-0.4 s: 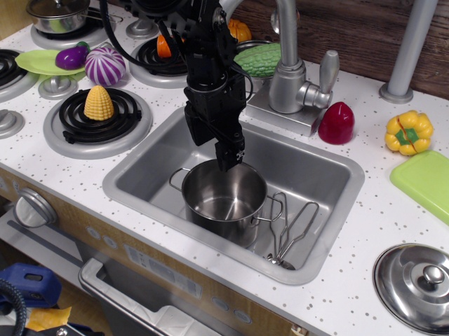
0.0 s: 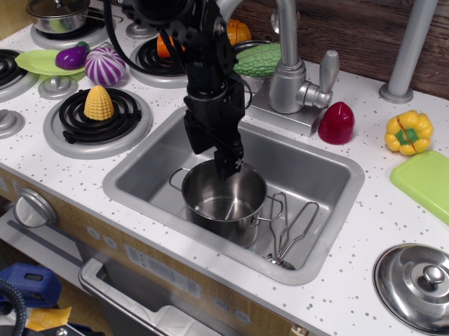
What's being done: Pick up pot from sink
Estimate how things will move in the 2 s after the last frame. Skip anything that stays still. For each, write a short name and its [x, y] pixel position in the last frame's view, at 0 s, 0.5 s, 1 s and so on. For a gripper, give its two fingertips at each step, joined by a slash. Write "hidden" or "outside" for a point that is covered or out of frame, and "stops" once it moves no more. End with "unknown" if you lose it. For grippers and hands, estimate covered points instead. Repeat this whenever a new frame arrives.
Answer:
steel pot with two handles: [224, 200] [224, 200] [224, 200] [231, 203] [234, 177]
black robot gripper: [197, 151]/[224, 177] [195, 166]/[218, 191] [198, 179]/[212, 193] [203, 181]/[211, 190] [207, 148]/[214, 157]

